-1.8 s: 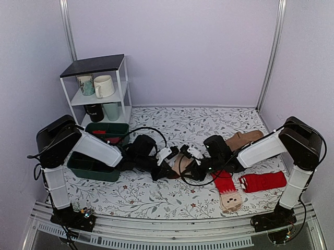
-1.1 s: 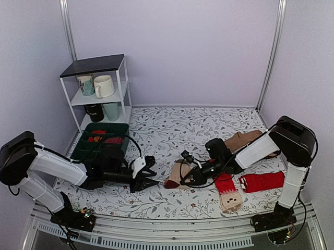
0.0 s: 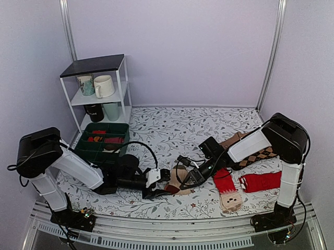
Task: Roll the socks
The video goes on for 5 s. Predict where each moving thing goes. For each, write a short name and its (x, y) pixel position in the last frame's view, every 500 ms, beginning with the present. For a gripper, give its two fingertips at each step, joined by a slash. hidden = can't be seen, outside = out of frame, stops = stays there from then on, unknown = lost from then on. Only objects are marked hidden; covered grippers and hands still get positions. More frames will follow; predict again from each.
robot's left gripper: (169, 180)/(171, 193) (174, 183)/(175, 195) (175, 188)/(176, 191) (175, 187)/(176, 190) (174, 187)/(175, 189) (176, 187)/(176, 189) (174, 185)/(175, 190) (166, 178)/(167, 188) (164, 180)/(165, 192) (168, 180)/(169, 191) (170, 186)/(171, 187)
robot's right gripper: (182, 189)/(183, 189) (182, 190)/(183, 189) (183, 190)/(185, 189) (190, 178)/(194, 168) (183, 197)/(187, 182) (181, 197)/(185, 182) (179, 191)/(181, 187) (179, 191)/(180, 188) stops

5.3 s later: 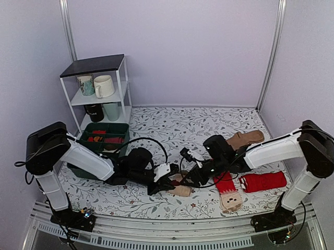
robot's left gripper: (173, 186)/(173, 188) (173, 186)/(173, 188) (173, 186)/(174, 188) (173, 185)/(174, 188) (165, 176)/(167, 189) (164, 182)/(165, 195) (170, 182)/(171, 195) (172, 187)/(172, 194) (174, 189)/(174, 194) stops
robot's right gripper: (181, 183)/(186, 177) (179, 196)/(183, 182) (177, 196)/(182, 184) (177, 192)/(179, 188) (177, 193)/(179, 191) (176, 192)/(177, 191) (176, 192)/(177, 190) (177, 192)/(178, 190) (180, 187)/(186, 182) (184, 175)/(193, 171) (185, 184)/(193, 182)

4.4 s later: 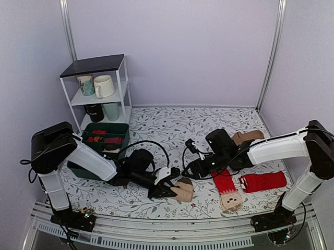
beige sock with maroon toe: (182, 191) (180, 188) (178, 185) (176, 182) stops
robot's left gripper: (175, 190)/(175, 195) (175, 190)/(175, 195) (174, 189)/(174, 193) (169, 182)/(170, 185) (171, 182)/(173, 186) (174, 183)/(175, 186) (174, 183)/(175, 186) (174, 183)/(175, 186) (169, 177)/(173, 188) (161, 174)/(165, 195) (167, 173)/(169, 195)
robot's right gripper: (183, 174)/(191, 169) (185, 184)/(194, 182) (185, 186)/(186, 186) (176, 173)/(177, 173) (184, 167)/(191, 163) (181, 181)/(185, 174) (178, 186)/(182, 178) (180, 187)/(184, 181) (179, 185)/(181, 183) stops

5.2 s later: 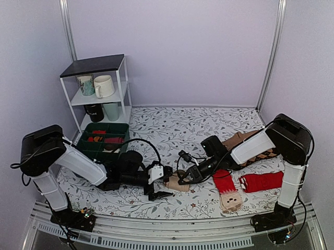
robot's left gripper: (170, 172)/(172, 194) (171, 177)/(172, 194) (173, 183)/(173, 184) stops
robot's right gripper: (180, 184)/(182, 184) (181, 185)/(182, 184) (181, 185)/(182, 185) (185, 181)/(189, 178) (185, 189)/(188, 178) (180, 190)/(182, 179) (177, 189)/(181, 179) (181, 189)/(186, 177) (184, 189)/(188, 177) (182, 188)/(185, 178) (182, 185)/(185, 180)

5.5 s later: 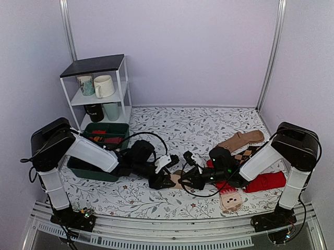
beige sock with maroon toe: (178, 181) (177, 181) (175, 181) (175, 181) (175, 181) (175, 181) (176, 181) (177, 180) (176, 176) (162, 147) (127, 121)
robot's left gripper: (172, 177)/(174, 185) (165, 172)/(167, 188) (168, 176)/(169, 192) (170, 174)/(171, 190) (170, 174)/(171, 190) (171, 174)/(172, 189) (173, 176)/(173, 187) (174, 180)/(174, 183) (172, 176)/(173, 179) (156, 142)/(158, 145) (120, 115)/(123, 117)
robot's right gripper: (180, 182)/(181, 180) (177, 182)/(179, 180) (177, 182)/(178, 180) (177, 182)/(179, 181) (177, 182)/(179, 181) (177, 182)/(179, 181) (177, 183)/(179, 181) (177, 182)/(180, 179) (191, 153)/(201, 148) (200, 151)/(210, 146) (196, 152)/(205, 148)

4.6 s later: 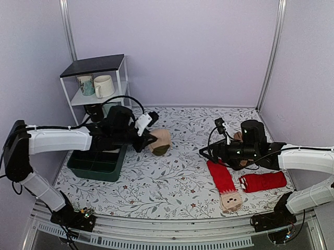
beige sock with maroon toe: (159, 142) (122, 117) (110, 124) (103, 123) (102, 120) (103, 119) (103, 119) (103, 118) (101, 118) (101, 124) (107, 135)
robot's left gripper: (153, 136)/(155, 139) (114, 114)/(117, 116) (102, 121)/(106, 122) (92, 119)/(96, 120) (93, 119)/(97, 120) (94, 118)/(98, 119) (95, 117)/(99, 118) (95, 116)/(98, 117) (93, 118)/(96, 118) (94, 120)/(97, 121) (98, 137)/(101, 137)
robot's right gripper: (200, 151)/(210, 146) (195, 151)/(204, 148) (188, 149)/(196, 147) (150, 141)/(158, 141) (122, 151)/(130, 154) (116, 151)/(122, 154) (115, 155)/(119, 157) (117, 154)/(118, 154) (116, 155)/(124, 155) (106, 149)/(114, 149) (135, 156)/(144, 155)

